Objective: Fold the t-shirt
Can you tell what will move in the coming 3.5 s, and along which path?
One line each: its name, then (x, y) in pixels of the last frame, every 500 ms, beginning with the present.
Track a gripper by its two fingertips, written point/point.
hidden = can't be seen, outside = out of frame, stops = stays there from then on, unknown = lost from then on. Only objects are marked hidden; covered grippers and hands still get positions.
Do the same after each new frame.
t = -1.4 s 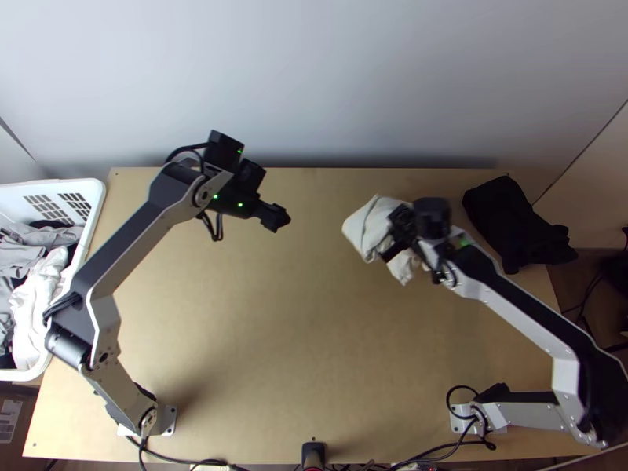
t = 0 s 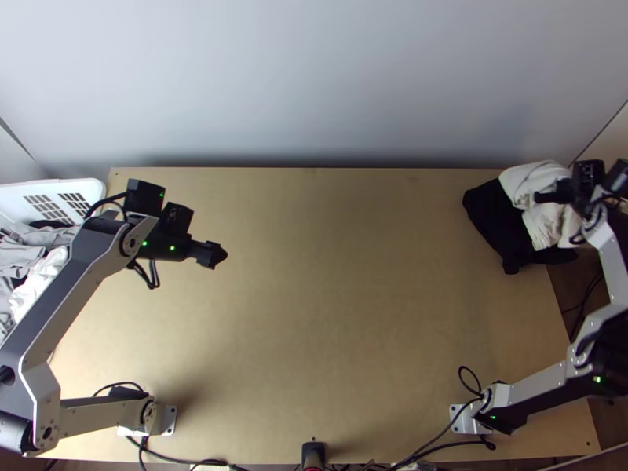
cream t-shirt: (545, 201) (528, 207) (515, 211) stops
robot's left gripper: (198, 249)/(226, 258) (185, 253)/(213, 260) (188, 251)/(216, 258) (182, 242)/(213, 250) (152, 246)/(189, 257) (124, 282)/(165, 287) (126, 294)/(164, 293) (120, 296)/(157, 293)
robot's right gripper: (560, 177)/(564, 176) (522, 197)/(526, 197) (500, 226)/(534, 223) (501, 197)/(542, 197) (443, 238)/(484, 230) (452, 274)/(493, 272) (452, 288)/(490, 288) (451, 290)/(488, 291)

